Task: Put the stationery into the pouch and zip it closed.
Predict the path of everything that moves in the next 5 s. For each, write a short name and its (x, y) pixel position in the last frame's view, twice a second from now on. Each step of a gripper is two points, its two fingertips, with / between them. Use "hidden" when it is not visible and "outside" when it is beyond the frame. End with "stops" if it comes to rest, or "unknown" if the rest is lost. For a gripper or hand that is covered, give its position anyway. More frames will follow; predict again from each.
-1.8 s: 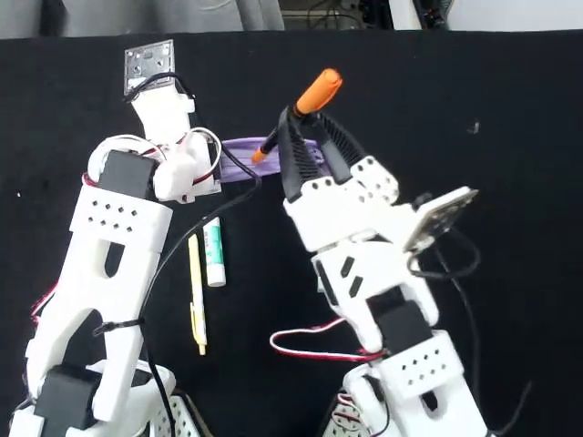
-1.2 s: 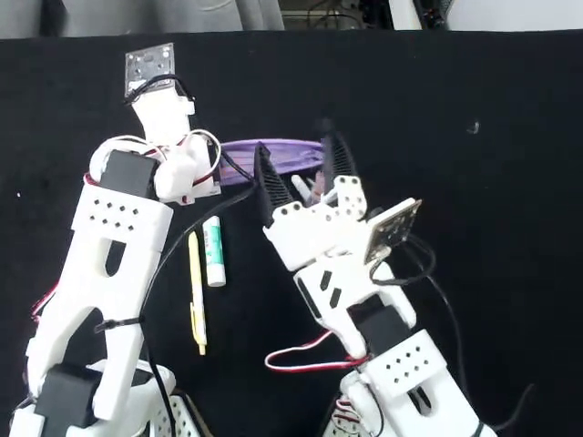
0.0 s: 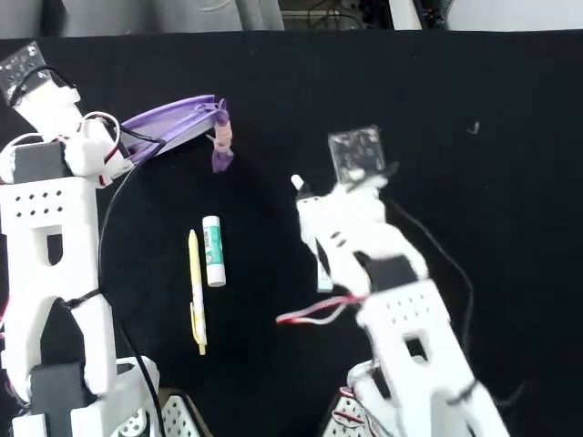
purple mesh zipper pouch: (169, 131) (169, 131) (169, 131) (169, 131) (169, 131) (221, 131) (243, 144) (252, 150) (254, 153) (255, 155) (248, 154)
white and peach pen: (326, 223) hidden hidden hidden (310, 210) (342, 148) (348, 101) (333, 102) (296, 125) (274, 127) (262, 120)
left gripper: (120, 153)/(122, 146) (120, 153)/(122, 146) (120, 153)/(122, 146) (120, 153)/(122, 146) (121, 151)/(123, 144) (164, 142)/(168, 135) (184, 150)/(188, 143) (192, 153)/(196, 146) (196, 156)/(199, 148) (198, 157)/(201, 150) (191, 157)/(195, 150)
right gripper: (302, 185)/(351, 173) (299, 190)/(339, 179) (295, 196)/(328, 186) (294, 194)/(308, 188) (291, 181)/(303, 176) (322, 114)/(337, 109) (333, 66)/(353, 62) (322, 74)/(345, 70) (291, 103)/(316, 96) (270, 105)/(296, 97) (252, 108)/(277, 97)

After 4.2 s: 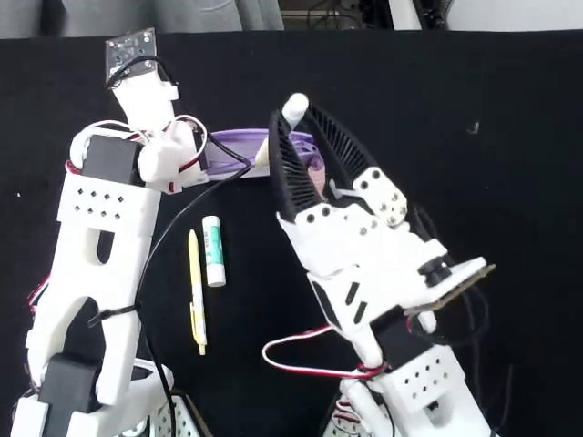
purple mesh zipper pouch: (256, 155) (255, 156) (233, 150) (185, 137) (100, 122) (62, 120) (18, 128) (17, 128) (17, 128) (33, 125) (53, 123)
white and peach pen: (280, 132) (271, 124) hidden hidden hidden hidden hidden hidden hidden hidden hidden
yellow pen: (197, 292) (197, 292) (197, 292) (197, 292) (197, 292) (197, 292) (197, 292) (197, 292) (197, 292) (206, 273) (219, 250)
left gripper: (198, 157)/(201, 150) (198, 157)/(201, 150) (178, 156)/(181, 149) (134, 154)/(137, 146) (57, 153)/(60, 145) (30, 151)/(33, 144) outside outside outside outside outside
right gripper: (277, 110)/(303, 102) (266, 101)/(291, 94) (252, 113)/(288, 95) (255, 130)/(310, 96) (252, 163)/(307, 134) (194, 227)/(247, 201) (170, 258)/(219, 232) (176, 268)/(222, 243) (183, 269)/(216, 252) (195, 247)/(221, 235) (208, 219)/(229, 211)

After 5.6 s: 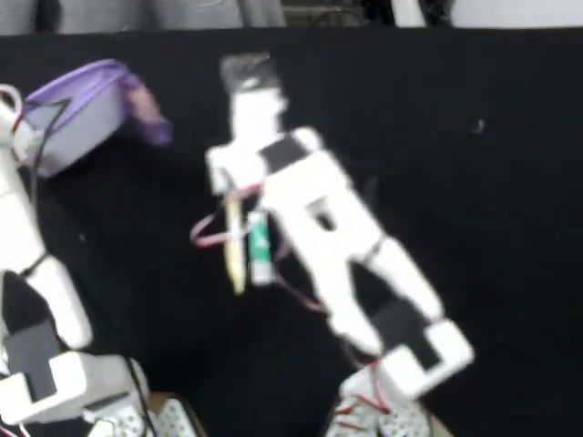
purple mesh zipper pouch: (77, 119) (133, 132) (189, 144) (212, 149) (214, 149) (219, 150) (220, 148) (184, 139) (135, 133) stops
yellow pen: (233, 221) (268, 183) (304, 145) (307, 125) (288, 119) (262, 122) (237, 128) hidden hidden hidden hidden
left gripper: (27, 139)/(30, 132) (81, 141)/(84, 134) (135, 143)/(139, 136) (158, 144)/(162, 137) (160, 145)/(164, 138) (166, 146)/(170, 138) (167, 145)/(171, 137) (129, 140)/(133, 133) (81, 141)/(85, 134) stops
right gripper: (223, 187)/(239, 182) (269, 146)/(289, 142) (316, 106)/(340, 102) (325, 92)/(351, 87) (310, 96)/(337, 91) (277, 92)/(311, 81) (243, 85)/(288, 64) (250, 95)/(309, 69) (256, 153)/(312, 131) (247, 211)/(295, 193) (239, 233)/(277, 218)

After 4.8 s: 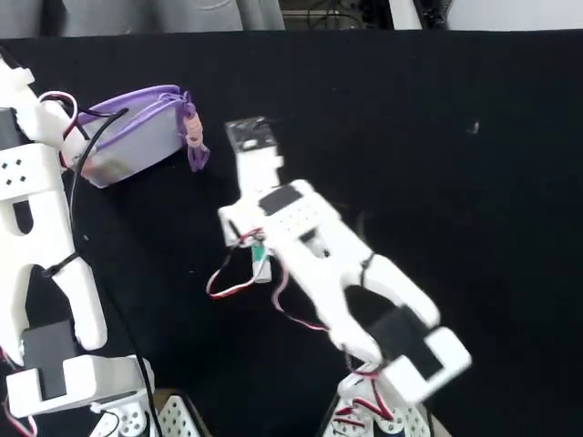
purple mesh zipper pouch: (132, 135) (132, 135) (146, 133) (186, 134) (220, 147) (225, 157) (224, 157) (220, 156) (213, 155) (192, 144) (180, 137)
green and white glue stick: (260, 248) (257, 247) (265, 224) (299, 168) (310, 117) (282, 104) (253, 115) (239, 123) (215, 151) (186, 160) (175, 156)
left gripper: (79, 143)/(83, 136) (79, 143)/(83, 136) (94, 140)/(97, 133) (133, 136)/(137, 129) (166, 143)/(170, 136) (176, 152)/(179, 145) (174, 152)/(178, 145) (171, 151)/(175, 144) (162, 149)/(165, 142) (139, 143)/(142, 135) (127, 139)/(130, 132)
right gripper: (240, 229)/(282, 212) (238, 231)/(267, 220) (250, 202)/(271, 196) (284, 140)/(307, 134) (300, 78)/(326, 73) (276, 60)/(307, 52) (247, 86)/(280, 73) (228, 102)/(254, 91) (212, 120)/(252, 96) (242, 134)/(293, 105) (281, 179)/(332, 156)

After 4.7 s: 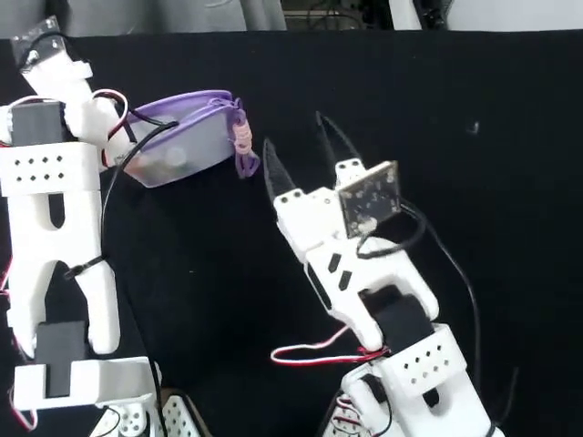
purple mesh zipper pouch: (180, 137) (180, 137) (179, 136) (179, 136) (179, 136) (179, 136) (193, 136) (219, 137) (238, 147) (240, 165) (240, 167)
mint rectangular eraser: hidden hidden (321, 269) (321, 269) (321, 269) (317, 270) (321, 234) (329, 162) (320, 102) (291, 100) (273, 113)
left gripper: (127, 139)/(130, 132) (126, 138)/(130, 131) (126, 134)/(129, 127) (126, 134)/(129, 127) (126, 134)/(129, 127) (126, 134)/(129, 127) (144, 132)/(148, 125) (177, 133)/(180, 125) (197, 141)/(201, 134) (196, 153)/(199, 146) (192, 157)/(196, 149)
right gripper: (267, 138)/(318, 112) (291, 204)/(339, 183) (309, 254)/(350, 238) (304, 265)/(342, 249) (301, 268)/(337, 251) (303, 262)/(323, 254) (307, 222)/(328, 215) (315, 146)/(340, 139) (309, 81)/(337, 74) (283, 78)/(310, 70) (265, 94)/(290, 84)

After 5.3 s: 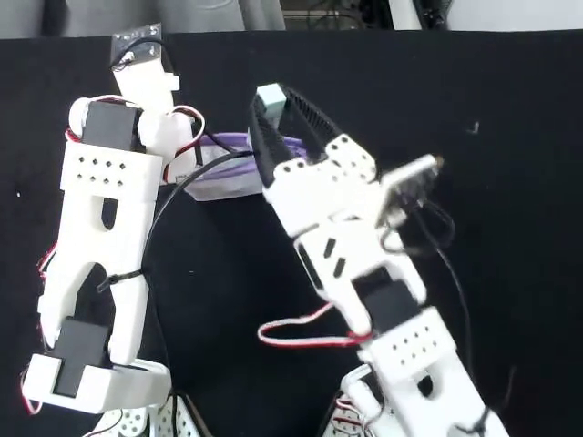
purple mesh zipper pouch: (240, 167) (238, 167) (241, 163) (238, 164) (235, 163) (232, 163) stops
mint rectangular eraser: (266, 117) (240, 128) (236, 134) hidden hidden hidden hidden hidden hidden hidden hidden
left gripper: (192, 157)/(196, 149) (190, 157)/(194, 149) (190, 156)/(193, 149) (185, 154)/(189, 147) (180, 153)/(184, 146) (177, 153)/(180, 146) stops
right gripper: (258, 97)/(282, 86) (226, 114)/(249, 103) (220, 124)/(252, 104) (243, 121)/(300, 92) (265, 155)/(320, 125) (279, 188)/(323, 162) (275, 181)/(305, 168) (281, 163)/(296, 156) (275, 161)/(300, 152) (283, 159)/(305, 150) (287, 166)/(307, 157)

